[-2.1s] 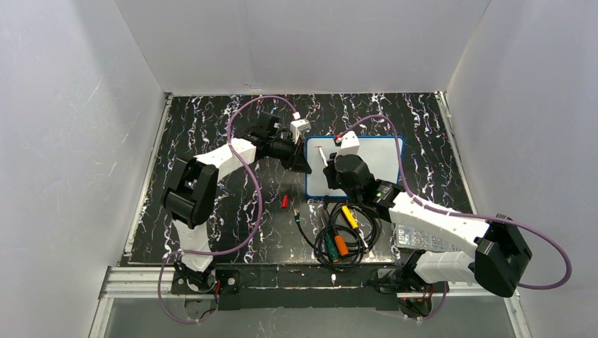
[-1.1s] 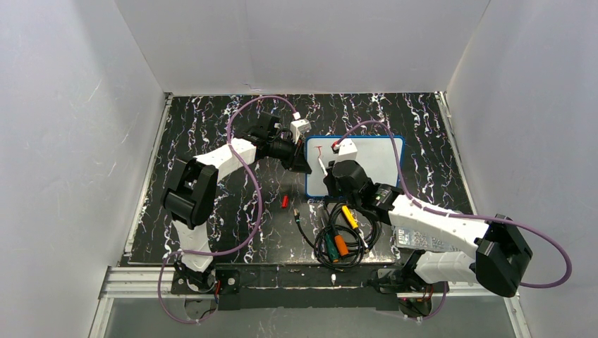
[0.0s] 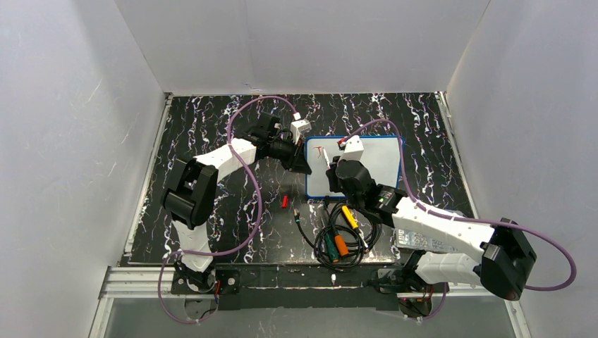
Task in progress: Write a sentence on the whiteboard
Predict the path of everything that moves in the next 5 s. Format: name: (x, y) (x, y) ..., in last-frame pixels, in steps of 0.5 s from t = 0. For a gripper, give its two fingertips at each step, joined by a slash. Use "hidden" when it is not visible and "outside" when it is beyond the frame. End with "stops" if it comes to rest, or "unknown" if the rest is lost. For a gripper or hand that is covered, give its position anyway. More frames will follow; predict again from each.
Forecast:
robot's right gripper: (330, 171)/(330, 171) (331, 173)/(331, 173) (329, 177)/(330, 176) (334, 180)/(335, 180) (333, 174)/(334, 174) (333, 170)/(334, 170) (334, 171)/(334, 171) (338, 179)/(338, 179) (341, 176)/(342, 176) (341, 174)/(342, 174) (339, 180)/(340, 180)

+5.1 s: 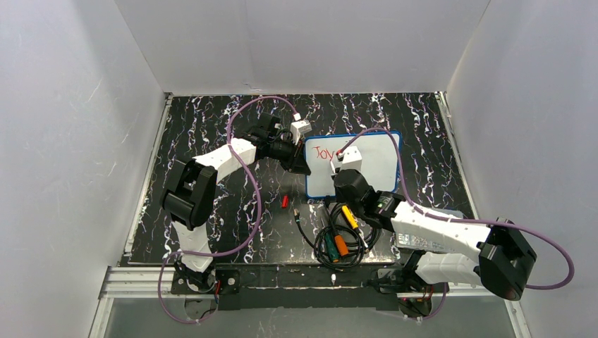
white marker with red tip: (335, 177) (333, 181) (338, 175) (347, 169) (351, 170) (351, 171) (351, 171) (350, 169) (353, 167) (355, 168) (354, 172)
robot's right gripper: (338, 182)/(338, 182) (333, 187)/(334, 187) (335, 183)/(336, 183) (353, 168)/(354, 168) (351, 174)/(351, 174) (350, 178)/(351, 178) (351, 178)/(351, 178) (350, 173)/(351, 172) (352, 169)/(353, 169) (354, 172)/(355, 172) (354, 177)/(355, 177)

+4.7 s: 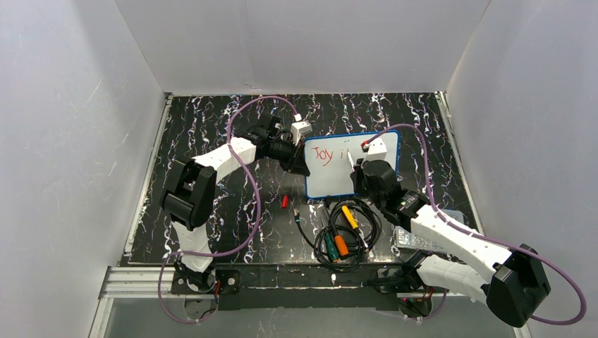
white marker with red tip: (354, 169) (354, 175) (356, 170) (357, 168) (359, 170) (364, 168) (369, 166) (371, 164) (369, 161) (368, 164) (372, 161)
robot's right gripper: (354, 174)/(355, 174) (354, 178)/(355, 178) (355, 173)/(355, 173) (356, 171)/(357, 171) (357, 177)/(358, 177) (364, 174)/(365, 174) (370, 172)/(370, 172) (372, 170)/(373, 169) (370, 165)/(371, 165) (368, 173)/(369, 173) (370, 178)/(371, 178)

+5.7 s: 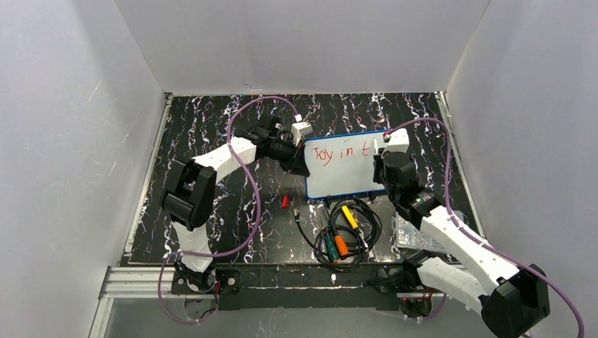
white marker with red tip: (377, 157) (377, 155) (376, 160) (372, 172) (374, 169) (375, 169) (376, 173) (378, 169) stops
robot's right gripper: (378, 161)/(378, 161) (377, 159)/(377, 159) (375, 166)/(376, 166) (371, 176)/(371, 176) (373, 174)/(374, 174) (375, 171)/(376, 171) (375, 178)/(375, 178) (379, 175)/(379, 175) (380, 173)/(381, 173) (380, 169)/(381, 169) (375, 171)/(376, 171)

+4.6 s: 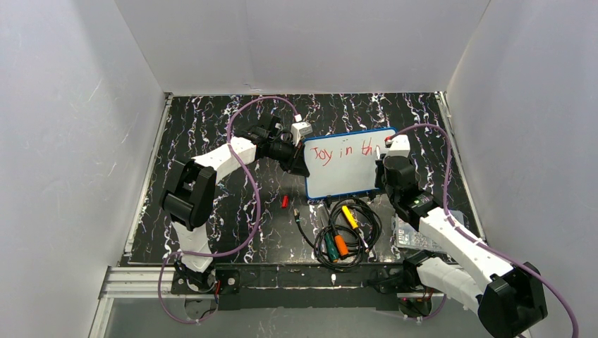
white marker with red tip: (379, 162) (376, 167) (377, 170) (381, 172) (384, 169) (365, 174) (344, 186) stops
robot's right gripper: (379, 169)/(380, 169) (375, 171)/(376, 171) (376, 176)/(377, 176) (381, 177)/(382, 178) (385, 176)/(385, 176) (368, 175)/(369, 175) (340, 193)/(341, 193) stops

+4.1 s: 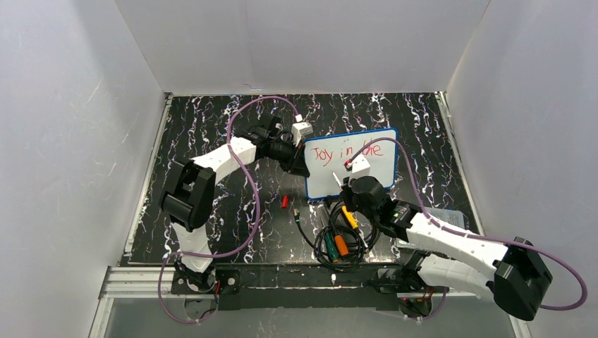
robot's right gripper: (343, 192)/(343, 192) (343, 195)/(343, 195) (343, 195)/(343, 195) (340, 189)/(341, 188) (340, 186)/(340, 186) (342, 193)/(343, 193) (342, 197)/(343, 197) (342, 205)/(342, 205) (339, 200)/(339, 199) (346, 197)/(346, 196) (347, 197)/(347, 196)

